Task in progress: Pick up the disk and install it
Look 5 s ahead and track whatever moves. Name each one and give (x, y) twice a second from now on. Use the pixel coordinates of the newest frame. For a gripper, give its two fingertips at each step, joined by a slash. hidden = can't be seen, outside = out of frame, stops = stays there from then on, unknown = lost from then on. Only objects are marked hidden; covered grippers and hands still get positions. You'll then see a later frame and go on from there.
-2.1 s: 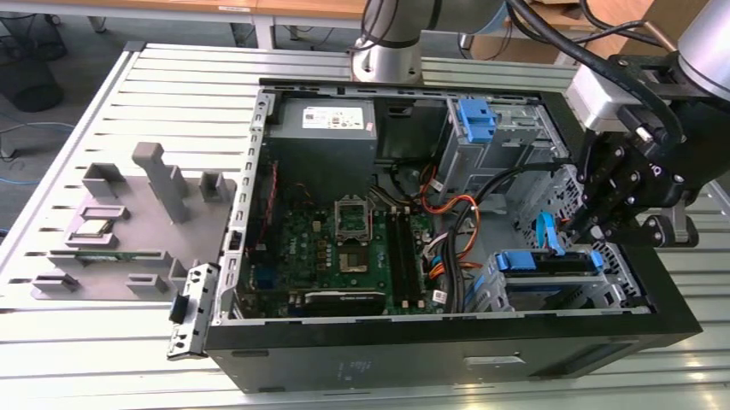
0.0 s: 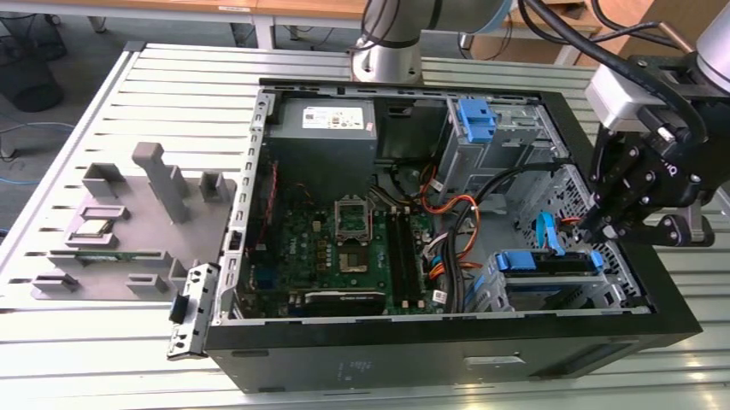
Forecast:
black robot gripper: (579, 231)/(585, 239) (581, 227)/(587, 235) (583, 223)/(589, 230) (585, 221)/(591, 227) (589, 219)/(595, 226) (592, 219)/(598, 225) (592, 218)/(598, 225) (594, 216)/(600, 223) (597, 218)/(602, 225) stops

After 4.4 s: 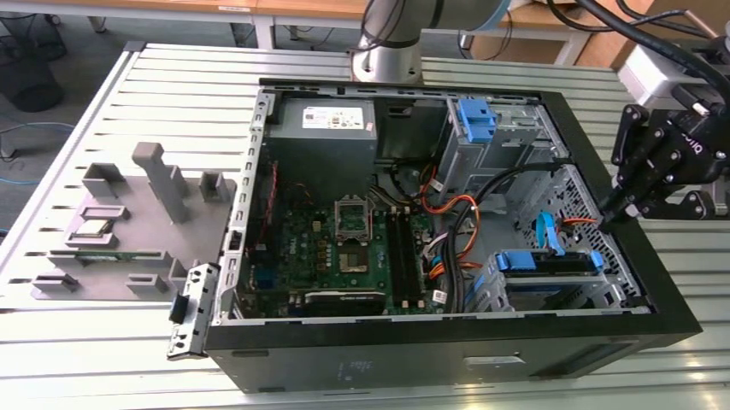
black robot gripper: (600, 221)/(605, 229) (600, 222)/(605, 230) (600, 224)/(605, 232) (599, 225)/(603, 233) (597, 226)/(602, 234) (596, 227)/(600, 235) (594, 228)/(598, 236) (591, 229)/(596, 237) (588, 229)/(593, 237) stops

